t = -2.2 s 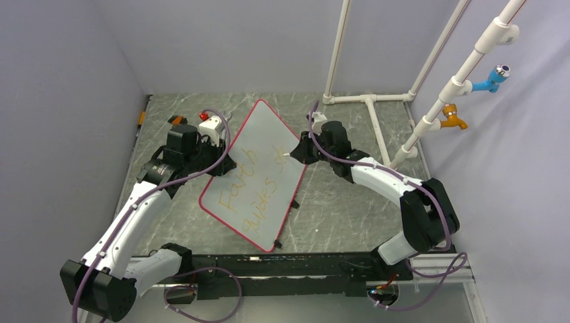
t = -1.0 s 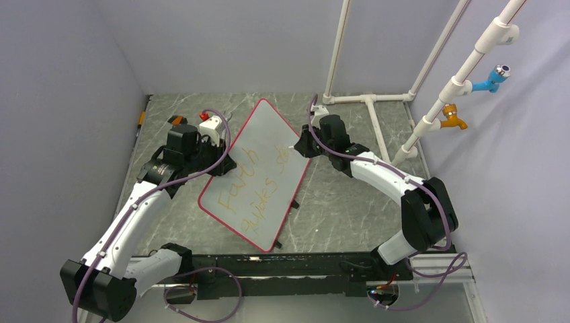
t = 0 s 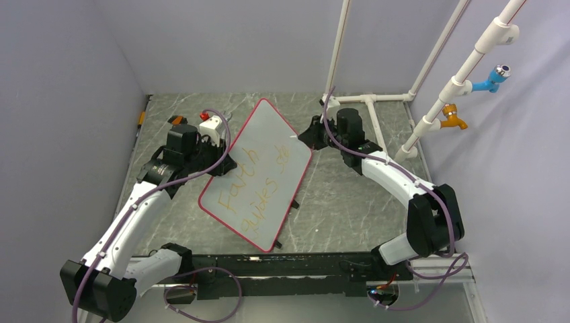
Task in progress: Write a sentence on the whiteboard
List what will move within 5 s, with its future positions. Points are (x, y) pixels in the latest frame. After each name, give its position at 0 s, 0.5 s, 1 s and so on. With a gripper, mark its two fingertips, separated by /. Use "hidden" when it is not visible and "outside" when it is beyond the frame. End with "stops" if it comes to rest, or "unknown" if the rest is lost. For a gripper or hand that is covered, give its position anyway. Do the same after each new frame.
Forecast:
white marker: (304, 137) (302, 140) (301, 142) (302, 147) (308, 156) (308, 149) (303, 144) (299, 142) (299, 139) (300, 140) (303, 138)
robot's right gripper: (299, 137)/(301, 136) (297, 139)/(299, 138) (296, 144)/(297, 143) (297, 148)/(298, 147) (302, 158)/(304, 157) (306, 150)/(308, 150) (297, 143)/(299, 142) (294, 142)/(296, 142) (294, 140)/(296, 139) (295, 142)/(297, 141) (297, 148)/(299, 148)

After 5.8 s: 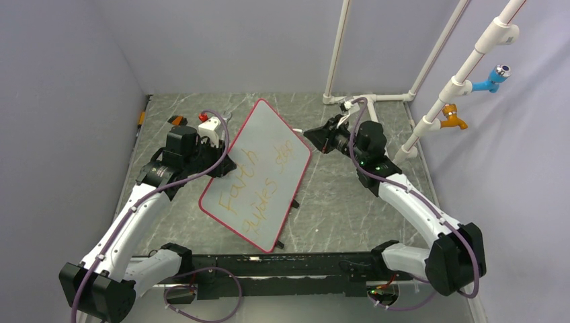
red-framed whiteboard: (256, 176) (256, 176) (256, 176) (256, 176) (256, 176) (256, 177) (256, 177) (256, 176) (256, 176) (256, 178) (251, 186)
white marker: (308, 134) (309, 136) (308, 138) (307, 140) (305, 142) (306, 145) (308, 148) (309, 147) (319, 149) (334, 153) (337, 159)
robot's left gripper: (231, 164)/(235, 165) (231, 164)/(235, 165) (231, 164)/(235, 165) (231, 164)/(235, 165) (231, 164)/(235, 165) (231, 164)/(235, 165) (231, 164)/(235, 165) (231, 164)/(235, 165) (231, 164)/(235, 165) (229, 165)/(233, 166) (224, 175)/(228, 176)
robot's right gripper: (305, 132)/(307, 131) (304, 146)/(306, 145) (304, 139)/(306, 139) (302, 140)/(304, 140) (299, 142)/(301, 142) (300, 145)/(302, 145) (303, 147)/(304, 147) (301, 153)/(303, 153) (321, 137)/(323, 137) (331, 151)/(333, 151) (333, 155)/(335, 155)

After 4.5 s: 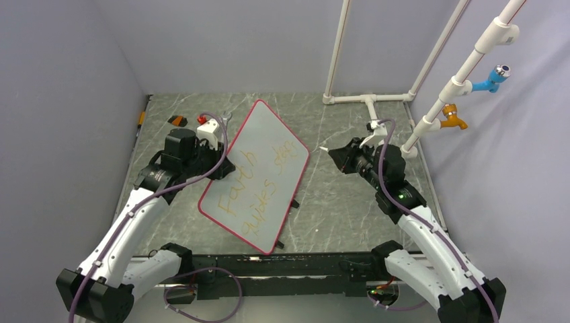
red-framed whiteboard: (256, 178) (251, 186) (249, 188) (249, 189) (248, 190) (255, 183) (279, 184) (305, 181) (312, 179) (305, 186) (301, 192)
white marker: (334, 153) (337, 159) (329, 168) (328, 168) (327, 168) (328, 167) (333, 165) (338, 162) stops
robot's left gripper: (229, 165)/(233, 166) (224, 175)/(228, 176) (222, 179)/(226, 180) (218, 178)/(225, 179) (209, 183)/(221, 184) (225, 176)/(226, 176) (247, 178)/(248, 178) (283, 170)/(285, 170) (288, 165)/(289, 165) (279, 174)/(280, 174) (275, 183)/(276, 183)
robot's right gripper: (331, 151)/(333, 151) (333, 155)/(335, 155) (326, 166)/(328, 166) (323, 168)/(325, 167) (323, 167)/(325, 167) (325, 166)/(327, 166) (329, 165)/(331, 164) (335, 158)/(338, 158) stops

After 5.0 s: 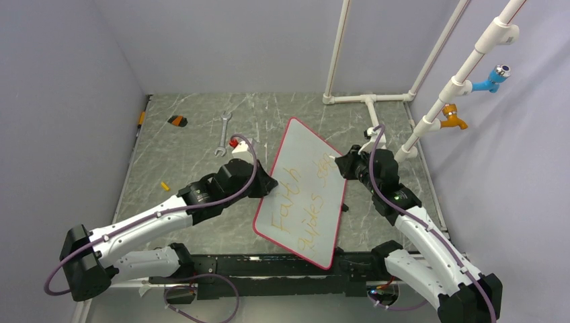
robot's left gripper: (275, 183)/(276, 183) (272, 189)/(276, 189) (266, 197)/(277, 199) (267, 192)/(283, 196) (246, 173)/(271, 176) (178, 172)/(203, 162) (154, 188)/(174, 173) (152, 190)/(168, 175) (159, 191)/(168, 182) (159, 188)/(162, 186) (163, 182)/(163, 182)

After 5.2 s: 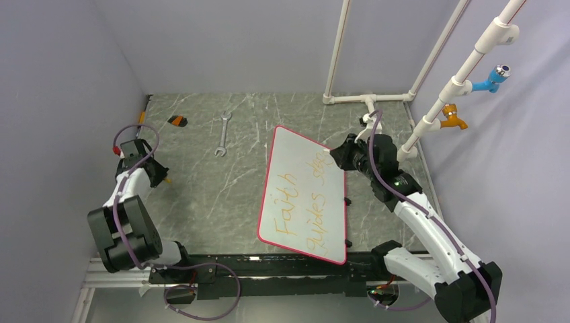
white marker: (337, 154) (327, 145) (298, 152) (270, 160) (244, 167) (235, 171) (235, 170) (233, 169) (228, 165) (224, 161) (221, 159)
yellow marker cap: (167, 178) (172, 172) (185, 168) (199, 165) (211, 162) (218, 163) (219, 164) (218, 163) (216, 159) (211, 156) (208, 153)
robot's left gripper: (164, 176)/(164, 176) (170, 169)/(170, 169) (180, 164)/(180, 164) (199, 160)/(199, 160) (208, 158)/(208, 158) (215, 160)/(215, 160) (216, 161)/(216, 161) (216, 160)/(216, 160) (212, 156)/(212, 156) (208, 154)/(208, 154) (205, 150)/(205, 150)
robot's right gripper: (332, 151)/(335, 151) (323, 142)/(326, 141) (289, 146)/(291, 144) (264, 154)/(266, 152) (242, 169)/(243, 166) (230, 172)/(232, 169) (232, 169)/(233, 166) (230, 168)/(231, 165) (225, 164)/(227, 161) (219, 160)/(221, 158) (215, 157)/(217, 155)

